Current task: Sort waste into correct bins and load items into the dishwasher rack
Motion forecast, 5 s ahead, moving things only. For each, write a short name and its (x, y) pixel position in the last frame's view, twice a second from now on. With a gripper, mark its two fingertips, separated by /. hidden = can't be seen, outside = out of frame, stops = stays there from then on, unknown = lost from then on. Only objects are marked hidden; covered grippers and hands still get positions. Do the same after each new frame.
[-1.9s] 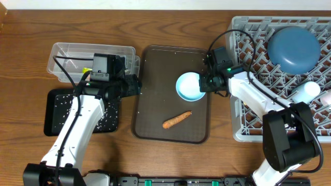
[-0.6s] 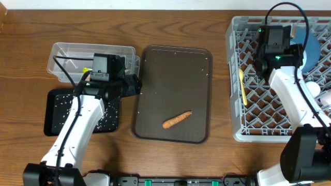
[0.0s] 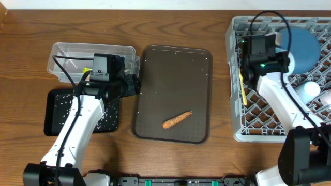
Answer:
small light blue bowl: (282, 62) (276, 66) hidden hidden (261, 79) stops
orange carrot: (177, 120) (177, 120) (177, 120) (177, 120) (177, 120) (177, 120) (177, 120) hidden hidden (75, 102) (67, 114)
robot's left gripper: (130, 85)/(141, 83) (130, 85)/(141, 83) (130, 85)/(141, 83) (134, 86)/(146, 86) (164, 100)/(175, 111) (173, 116)/(181, 130) (173, 120)/(178, 128) (168, 115)/(171, 119) (124, 93)/(129, 94) (76, 104)/(80, 101) (69, 116)/(72, 112)
robot's right gripper: (287, 61)/(287, 61) (272, 69)/(278, 68) (243, 81)/(258, 78) (224, 69)/(245, 65) (230, 65)/(252, 64) stops

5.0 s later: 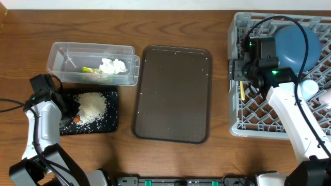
orange carrot: (67, 114) (69, 118) (71, 122) (72, 123) (72, 123) (72, 123) hidden hidden hidden hidden hidden
black tray with rice: (82, 111) (82, 111) (82, 111) (82, 111) (82, 111) (82, 111) (82, 111) (82, 108) (84, 101) (85, 95) (85, 95)
clear plastic bin: (93, 64) (93, 64) (93, 64) (93, 64) (93, 64) (93, 64) (93, 64) (93, 62) (94, 59) stops
robot's left gripper: (69, 116)/(72, 112) (71, 122)/(74, 118) (73, 124)/(76, 120) (71, 128)/(77, 121) (73, 137)/(74, 136) (67, 146)/(67, 146) (73, 146)/(73, 145) (79, 136)/(79, 135) (82, 127)/(83, 126) (85, 124)/(86, 122) (86, 129)/(92, 120)
robot's right gripper: (230, 66)/(252, 65) (230, 66)/(252, 65) (230, 66)/(252, 65) (230, 66)/(252, 65) (230, 66)/(252, 65) (230, 66)/(252, 65) (230, 66)/(252, 65) (230, 66)/(252, 65) (230, 66)/(252, 65) (230, 66)/(252, 65) (222, 64)/(248, 62)

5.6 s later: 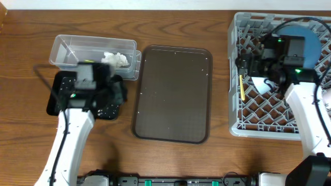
robot's left gripper: (114, 92)/(128, 90) (117, 98)/(135, 98) (105, 97)/(125, 97) (96, 108)/(121, 106) stops
robot's right gripper: (237, 61)/(261, 63) (249, 81)/(273, 88) (264, 80)/(293, 85) (260, 96)/(289, 101) (260, 98)/(289, 103) (249, 102)/(278, 103) (249, 96)/(280, 94) (248, 103)/(278, 104) stops

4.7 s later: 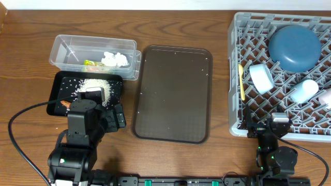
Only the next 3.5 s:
robot's left gripper: (95, 108)/(122, 106) (94, 114)/(121, 112) (88, 115)/(113, 111) (84, 107)/(111, 104) (88, 106)/(115, 106) stops

